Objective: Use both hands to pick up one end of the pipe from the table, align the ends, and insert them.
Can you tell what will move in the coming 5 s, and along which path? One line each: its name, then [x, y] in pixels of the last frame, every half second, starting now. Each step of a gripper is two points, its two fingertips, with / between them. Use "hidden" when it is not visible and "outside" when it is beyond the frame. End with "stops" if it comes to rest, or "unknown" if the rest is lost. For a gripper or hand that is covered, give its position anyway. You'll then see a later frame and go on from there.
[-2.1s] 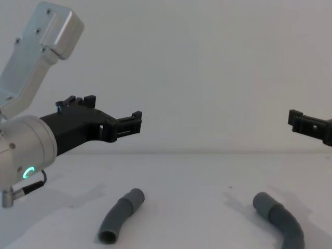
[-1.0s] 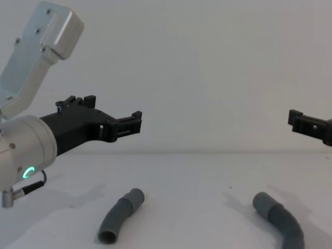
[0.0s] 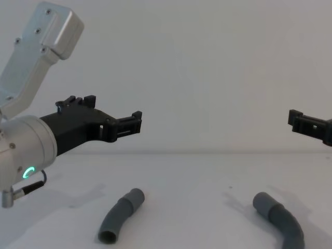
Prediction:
robot's left gripper: [96, 99]/[139, 116] [96, 99]/[139, 116] [103, 107]/[145, 125] [110, 131]/[151, 149] [102, 154]/[145, 170] [99, 165]/[143, 181] [98, 169]/[142, 184] [97, 170]/[142, 185] [97, 170]/[142, 186] [97, 173]/[142, 189] [98, 180]/[142, 196]

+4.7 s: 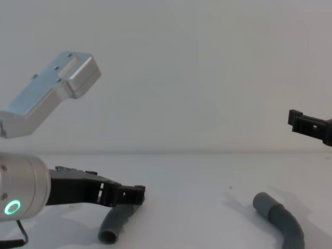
robot's left gripper: [97, 177]/[142, 193] [99, 180]/[142, 197] [100, 185]/[143, 200] [101, 188]/[143, 202] [99, 190]/[140, 208] [100, 192]/[140, 209] [102, 192]/[141, 209] [101, 193]/[141, 210] [105, 193]/[145, 210] [116, 197]/[140, 207] [121, 199]/[135, 205]

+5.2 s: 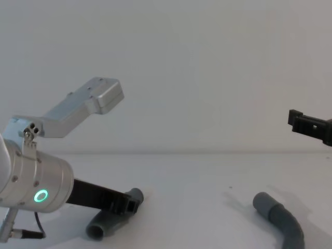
robot's right gripper: [293, 110]/outside [293, 110]/outside [288, 116]/outside [285, 148]/[331, 135] [271, 183]/[312, 162] [264, 197]/[304, 176] [264, 205]/[306, 188] [264, 212]/[307, 196] [262, 218]/[306, 204] [257, 222]/[302, 209] [255, 223]/[296, 210]

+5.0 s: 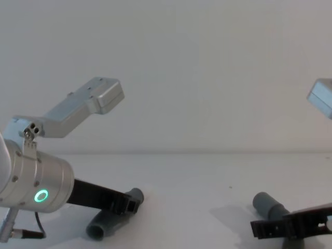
gray hose with white connector: [116, 213] [116, 213] [116, 213] [116, 212] [119, 204] [126, 182] [137, 158] [148, 143] [156, 142] [163, 144] [167, 148]
gray hose with wide cuff: [284, 222] [274, 223] [275, 224] [276, 224] [275, 217] [276, 194] [283, 164] [289, 148] [297, 152] [301, 156] [303, 160]
robot's left gripper: [121, 199]/[136, 205] [121, 199]/[136, 205] [121, 199]/[136, 205] [121, 199]/[136, 205] [124, 196]/[138, 202] [127, 162]/[141, 169] [142, 137]/[155, 144] [160, 130]/[172, 136] [171, 132]/[180, 137] [174, 142]/[182, 147] [181, 144]/[188, 148]
robot's right gripper: [255, 223]/[296, 210] [265, 220]/[284, 214] [273, 217]/[279, 215] [273, 217]/[279, 215] [270, 212]/[276, 211] [264, 179]/[269, 177] [274, 145]/[278, 142] [285, 138]/[288, 134] [296, 146]/[299, 140] [307, 154]/[309, 147] [312, 161]/[313, 154]

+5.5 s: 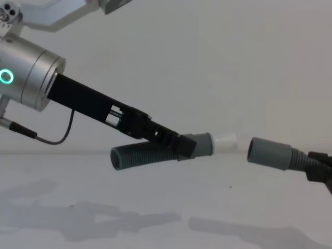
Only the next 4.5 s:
gray hose with white connector: [172, 151] [171, 155] [169, 156] [171, 156] [173, 157] [173, 160] [175, 162] [176, 164] [177, 165] [178, 167]
gray hose with wide cuff: [305, 164] [301, 162] [299, 162] [297, 165] [295, 169] [295, 169] [297, 168] [294, 168] [292, 169] [289, 169]
robot's left gripper: [187, 145]/[193, 149] [186, 150]/[191, 153] [183, 152]/[189, 154] [186, 153]/[191, 155] [187, 154]/[192, 156] [188, 157]/[192, 159] [189, 159]/[194, 162] [191, 159]/[196, 161] [195, 160]/[200, 162] [197, 163]/[201, 165]
robot's right gripper: [308, 164]/[309, 156] [302, 162]/[304, 155] [300, 162]/[301, 154] [299, 165]/[300, 157] [297, 170]/[298, 162] [297, 170]/[298, 162] [298, 168]/[299, 161] [296, 168]/[297, 161] [292, 169]/[293, 161] [289, 169]/[290, 162]

